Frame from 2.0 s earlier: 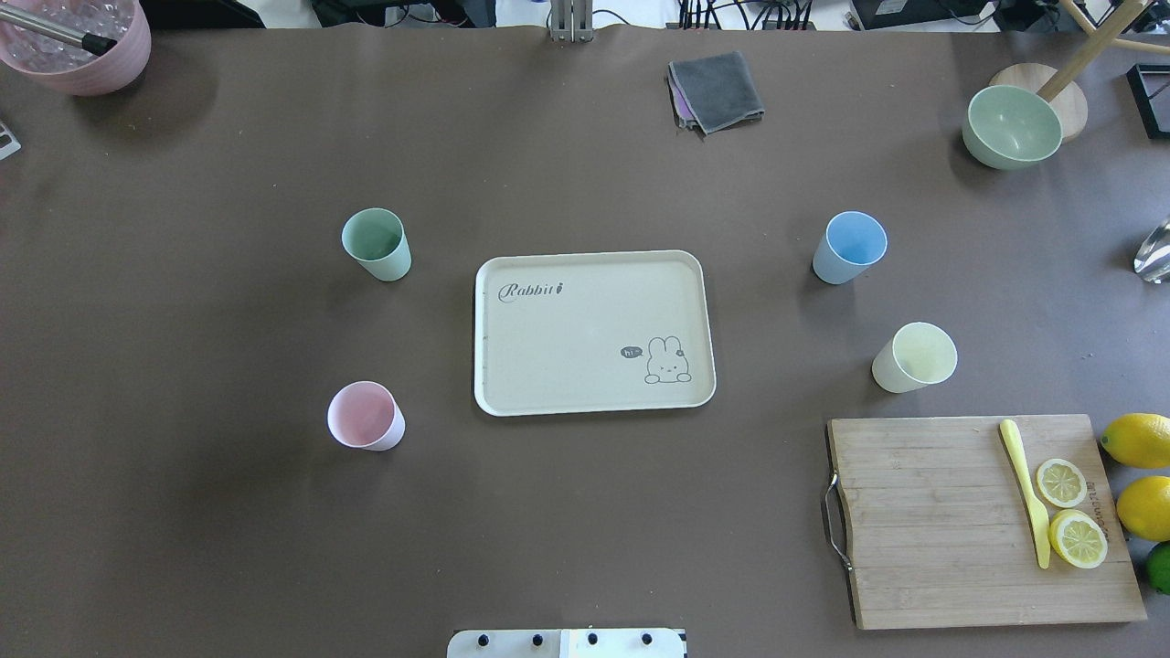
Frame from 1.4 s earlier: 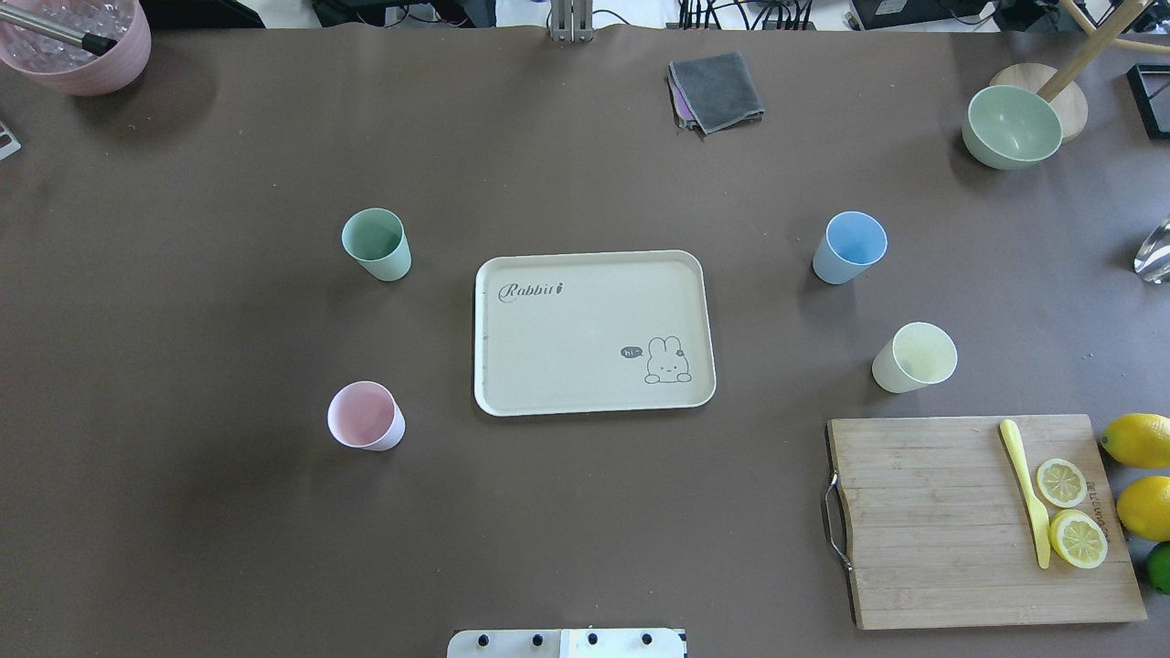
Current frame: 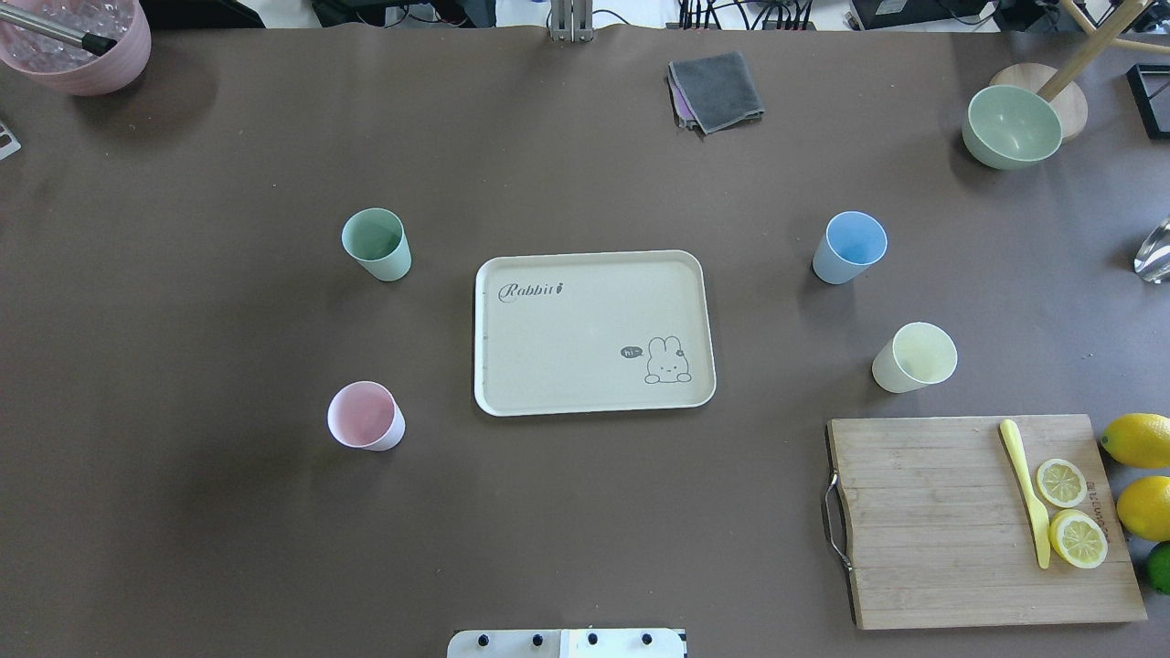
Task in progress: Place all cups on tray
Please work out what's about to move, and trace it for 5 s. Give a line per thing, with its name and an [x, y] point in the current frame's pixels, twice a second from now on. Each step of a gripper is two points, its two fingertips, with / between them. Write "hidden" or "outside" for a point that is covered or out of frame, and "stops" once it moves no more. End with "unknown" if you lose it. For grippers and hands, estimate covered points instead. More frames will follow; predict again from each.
pale yellow cup: [914, 358] [914, 358] [914, 358] [914, 358] [914, 358] [914, 358] [914, 358] [914, 358] [914, 358] [904, 341] [891, 316]
robot's left gripper: outside outside outside outside outside outside [40, 252]/[111, 238] [133, 299]/[203, 283] [165, 308]/[234, 293] [191, 319]/[259, 303] [247, 346]/[313, 330]
robot's right gripper: outside outside outside [1165, 240]/outside [1001, 258]/[1067, 255] [911, 311]/[977, 307] [915, 333]/[983, 329] [927, 344]/[991, 340] [914, 365]/[974, 360] [915, 362]/[926, 361] [908, 328]/[910, 328]

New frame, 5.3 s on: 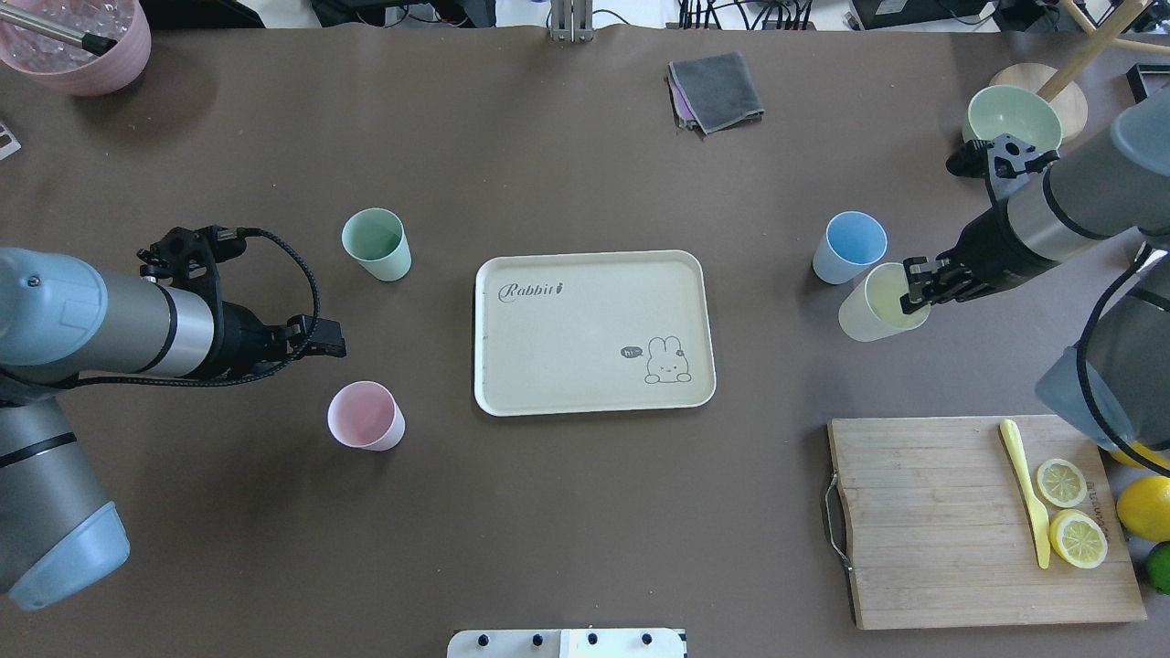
pale yellow cup: [883, 302] [843, 257] [788, 270] [748, 292] [713, 310] [676, 319] [656, 325] stops
pink cup: [366, 417] [366, 417] [366, 417] [370, 414] [387, 397] [428, 348] [464, 325] [506, 333] [523, 345] stops
robot's left gripper: [279, 369]/[346, 353] [298, 398]/[364, 385] [311, 424]/[373, 414] [333, 429]/[366, 425] [349, 400]/[351, 400] [400, 344]/[402, 343] [432, 332]/[434, 331] [481, 344]/[483, 343] [498, 356]/[500, 356] [492, 358]/[494, 358] [485, 358]/[513, 349]
robot's right gripper: [901, 301]/[904, 301] [867, 263]/[869, 263] [824, 270]/[826, 270] [758, 302]/[761, 302] [739, 315]/[741, 315] [704, 329]/[706, 329] [676, 328]/[679, 328] [666, 313]/[703, 314] [697, 232]/[768, 242] [770, 183]/[844, 193] [827, 189]/[898, 193]

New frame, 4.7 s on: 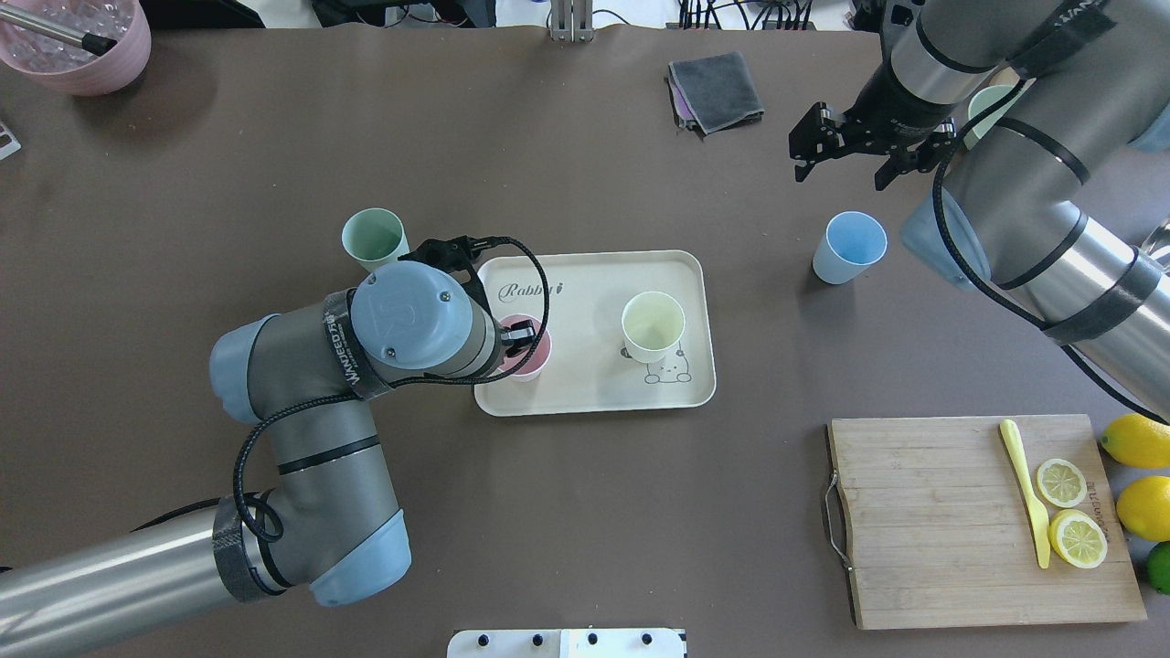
blue cup: [848, 247] [848, 247] [848, 247] [848, 247] [841, 244] [833, 228] [799, 199] [776, 190] [731, 216] [716, 225] [684, 243]
green cup: [377, 245] [377, 245] [377, 245] [377, 245] hidden [377, 245] [377, 245] [377, 245] [377, 245] [381, 240] [389, 208]
robot's left gripper: [492, 357]/[496, 356] [474, 359]/[530, 341] [466, 346]/[536, 325] [457, 328]/[528, 307] [439, 304]/[512, 280] [353, 244]/[429, 233] [300, 216]/[372, 217] [304, 218]/[370, 219] [330, 237]/[368, 238] [356, 238]/[358, 238] [364, 206]/[367, 206]
robot's right gripper: [799, 177]/[872, 184] [840, 209]/[910, 210] [840, 247]/[903, 242] [839, 251]/[889, 247] [854, 248]/[861, 247] [849, 232]/[851, 232] [817, 206]/[820, 205] [784, 197]/[787, 197] [751, 221]/[753, 221] [737, 232]/[740, 232] [705, 250]/[708, 250]

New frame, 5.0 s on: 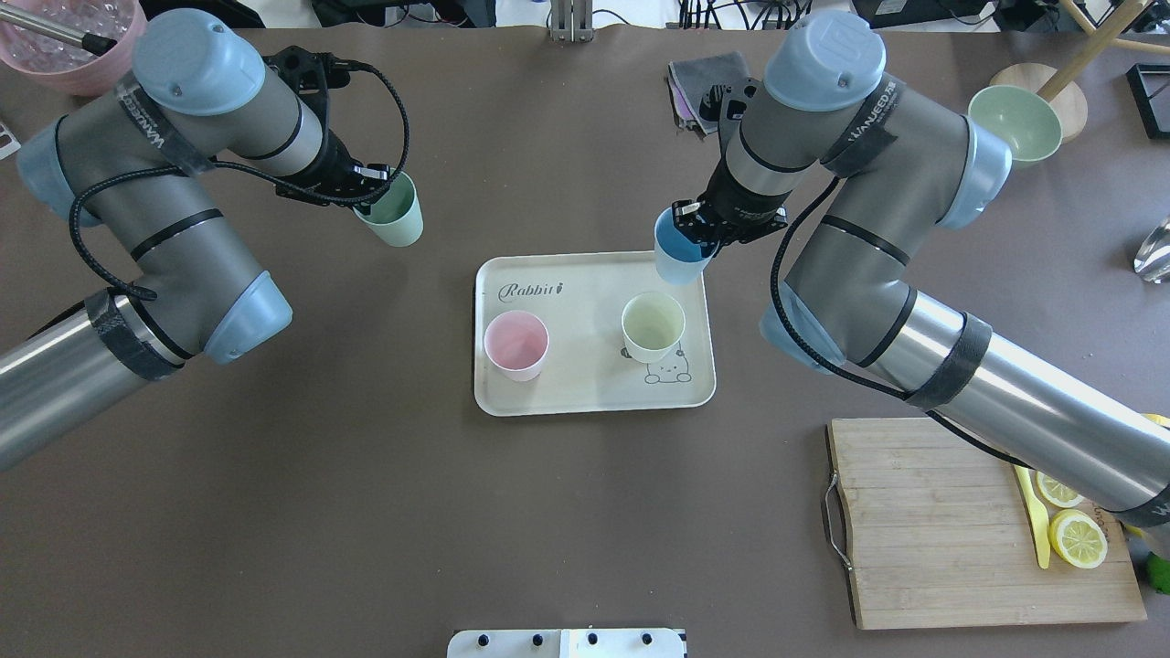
blue cup: [684, 243] [661, 259] stops
green cup: [389, 208] [427, 199] [473, 228] [517, 257] [537, 267] stops
robot's left gripper: [364, 206]/[367, 206] [401, 200]/[404, 199] [451, 235]/[453, 234] [493, 258]/[495, 258] [509, 264]/[512, 263] [484, 247]/[531, 240] [345, 170]/[421, 163] [158, 118]/[237, 109] outside/[81, 139] outside outside
robot's right gripper: [705, 250]/[708, 250] [684, 263]/[686, 263] [667, 260]/[692, 260] [680, 193]/[747, 202] [758, 138]/[827, 145] [859, 101]/[927, 107] [1016, 101]/[1085, 100] [1129, 121]/outside [1145, 163]/outside outside outside

